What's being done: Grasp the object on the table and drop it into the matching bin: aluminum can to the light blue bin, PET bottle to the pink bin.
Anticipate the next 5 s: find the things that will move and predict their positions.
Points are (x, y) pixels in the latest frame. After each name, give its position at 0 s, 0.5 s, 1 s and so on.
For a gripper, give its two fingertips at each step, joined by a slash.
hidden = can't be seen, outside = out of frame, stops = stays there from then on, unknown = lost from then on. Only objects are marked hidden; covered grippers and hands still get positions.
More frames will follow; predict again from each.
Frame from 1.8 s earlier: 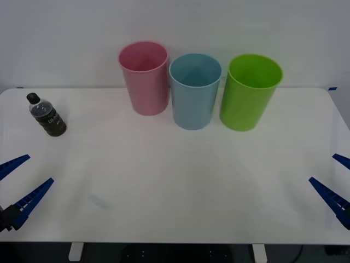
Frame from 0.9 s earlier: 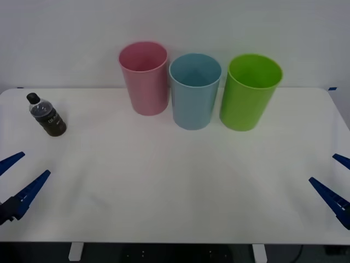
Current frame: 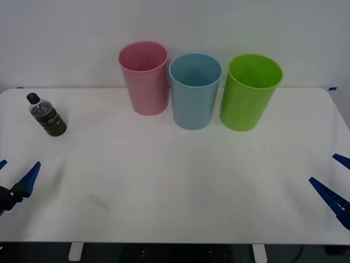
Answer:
PET bottle with black cap and dark label: (48, 116) (48, 116) (48, 116) (48, 116) (48, 116) (48, 116) (49, 115) (53, 115) (55, 112) (55, 101) (54, 89)
robot's left gripper: (36, 164)/(5, 162) (41, 151)/(11, 152) (50, 140)/(20, 142) (55, 129)/(27, 132) (58, 120)/(29, 123) (62, 114)/(33, 116) (63, 113)/(34, 115) (56, 113)/(49, 114) (59, 115)/(53, 116) (62, 113)/(57, 114) (61, 93)/(55, 93)

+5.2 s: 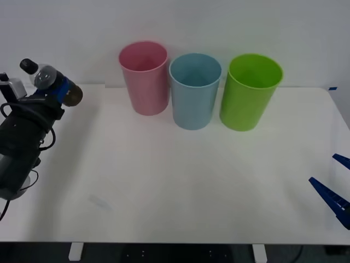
PET bottle with black cap and dark label: (54, 84) (66, 49) (90, 31) (114, 22) (130, 23) (138, 45) (145, 67) (151, 84) stops
robot's left gripper: (60, 81)/(54, 82) (68, 44)/(62, 45) (97, 24)/(92, 24) (123, 19)/(118, 18) (138, 15)/(133, 14) (142, 12)/(137, 11) (150, 13)/(127, 7) (151, 16)/(125, 12) (134, 26)/(111, 24) (103, 46)/(83, 43) (70, 74)/(50, 66)

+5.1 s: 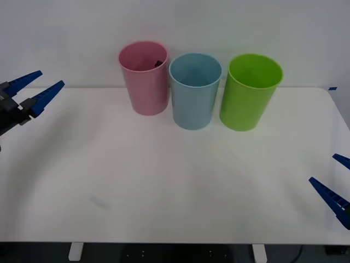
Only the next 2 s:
robot's left gripper: (59, 82)/(39, 73) (26, 116)/(4, 102) (8, 146)/outside outside outside

